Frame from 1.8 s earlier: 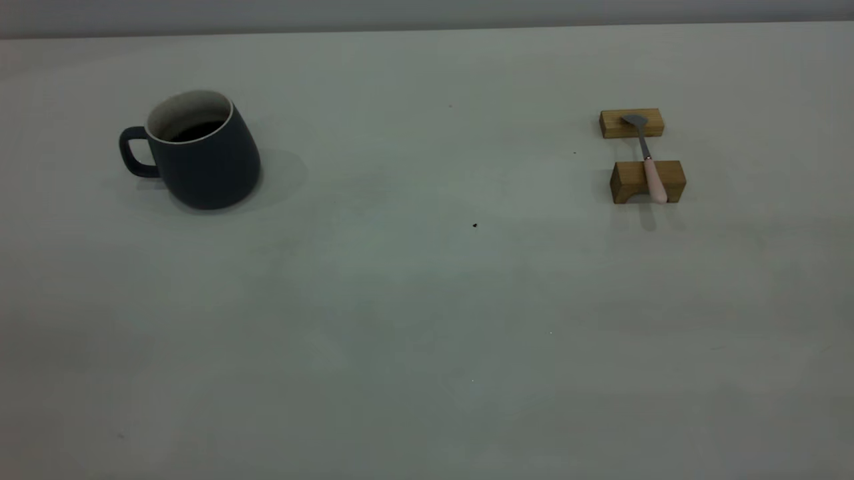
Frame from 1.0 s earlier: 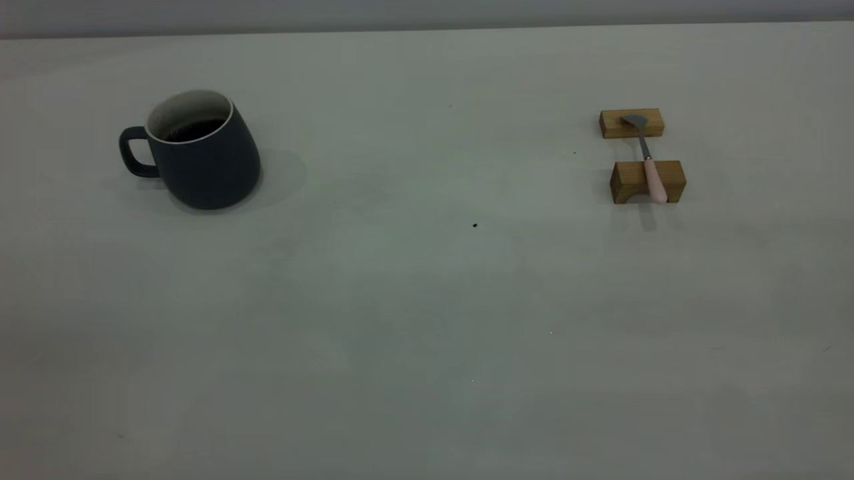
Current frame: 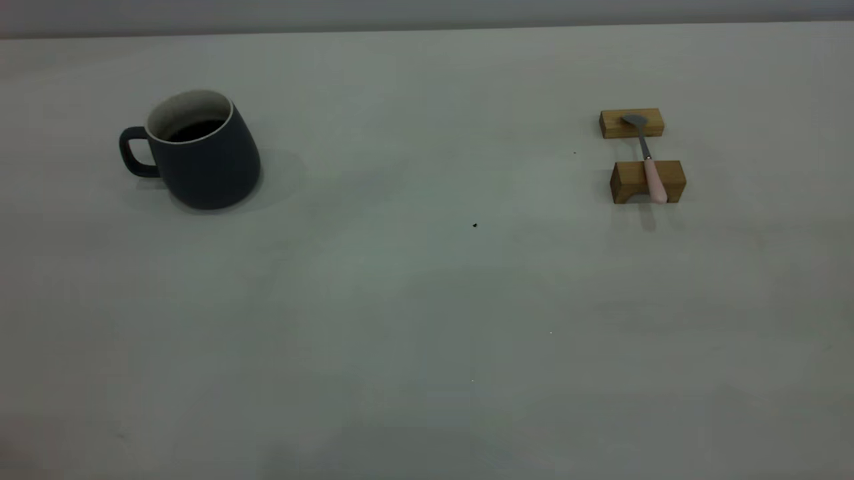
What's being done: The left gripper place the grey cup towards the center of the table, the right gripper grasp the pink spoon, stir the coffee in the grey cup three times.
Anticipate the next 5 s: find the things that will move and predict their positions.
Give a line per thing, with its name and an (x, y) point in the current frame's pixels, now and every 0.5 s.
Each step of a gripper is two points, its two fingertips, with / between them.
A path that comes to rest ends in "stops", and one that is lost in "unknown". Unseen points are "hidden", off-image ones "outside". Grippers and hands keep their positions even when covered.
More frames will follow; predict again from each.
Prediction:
dark grey cup of coffee: (199, 149) (199, 149) (199, 149) (199, 149) (199, 149) (251, 152) (304, 154) (346, 156) stops
robot's left gripper: outside outside (58, 83)/(66, 127) (123, 100)/(116, 142) (150, 113)/(139, 145) (182, 122)/(177, 138) (275, 129)/(269, 147) (290, 107)/(284, 154) outside outside outside

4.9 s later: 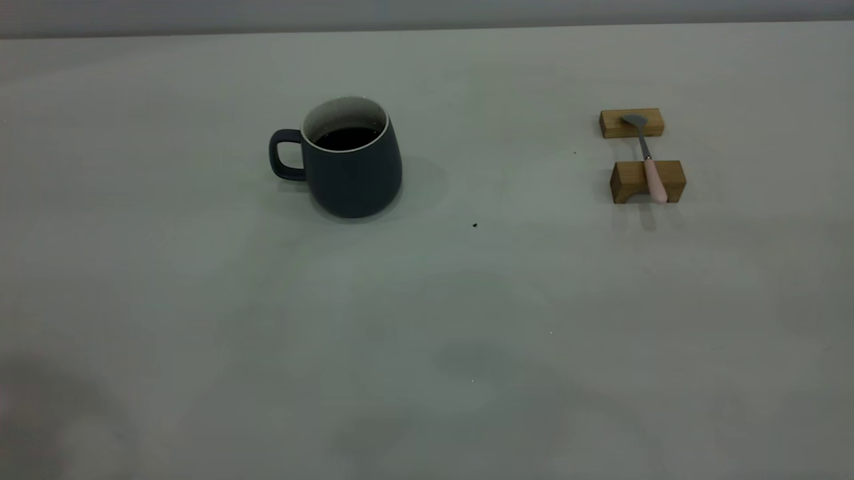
pink-handled spoon: (647, 159) (647, 159) (647, 159) (647, 159) (647, 159) (647, 159) (647, 159) (647, 159) (647, 159) (648, 140) (649, 104)
robot's right gripper: outside outside outside outside outside outside (712, 149)/(786, 139) (648, 189)/(711, 179) (634, 203)/(692, 192) (647, 204)/(673, 199) (642, 98)/(655, 99)

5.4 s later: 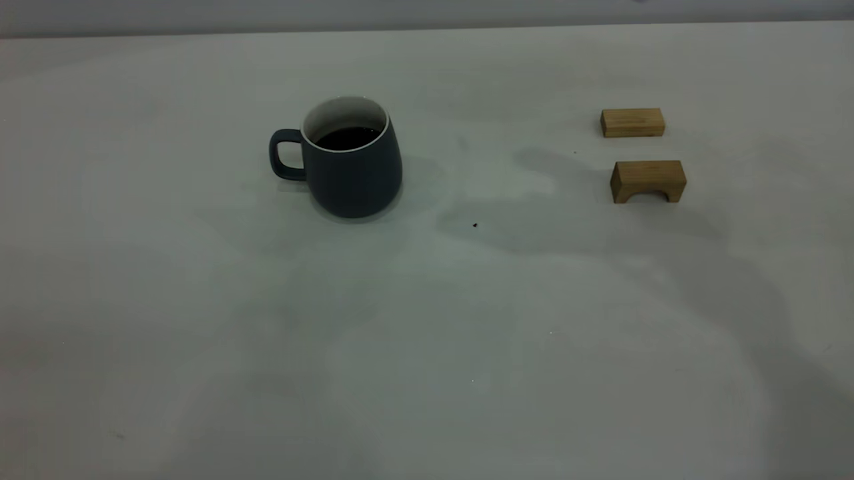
pink-handled spoon: hidden (378, 3) (350, 23) (326, 48) (319, 71) (312, 95) (319, 101) (337, 99) (337, 113) (344, 133) (329, 144)
robot's right gripper: outside outside outside outside/(283, 3) (299, 47)/(295, 56) (293, 59)/(289, 69) (316, 62)/(313, 70) (328, 56)/(327, 67) (325, 67)/(325, 79) (316, 65)/(325, 117) outside

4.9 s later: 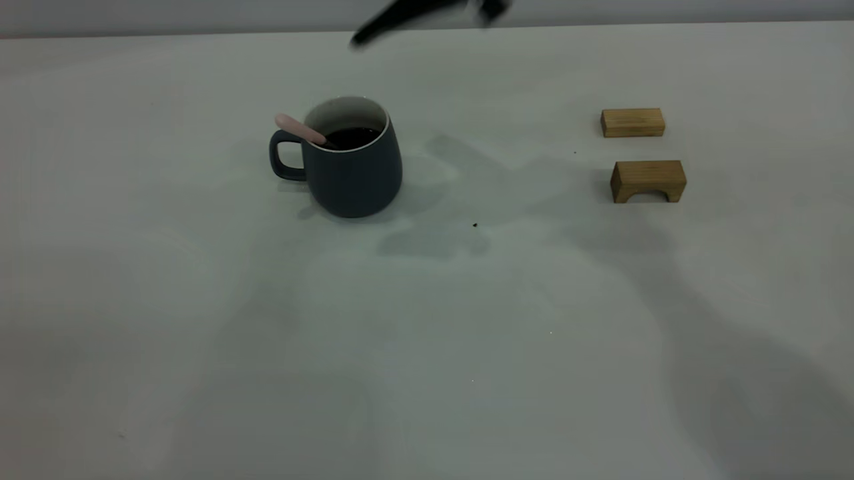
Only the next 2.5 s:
robot's right gripper: outside/(364, 43) outside outside outside outside outside

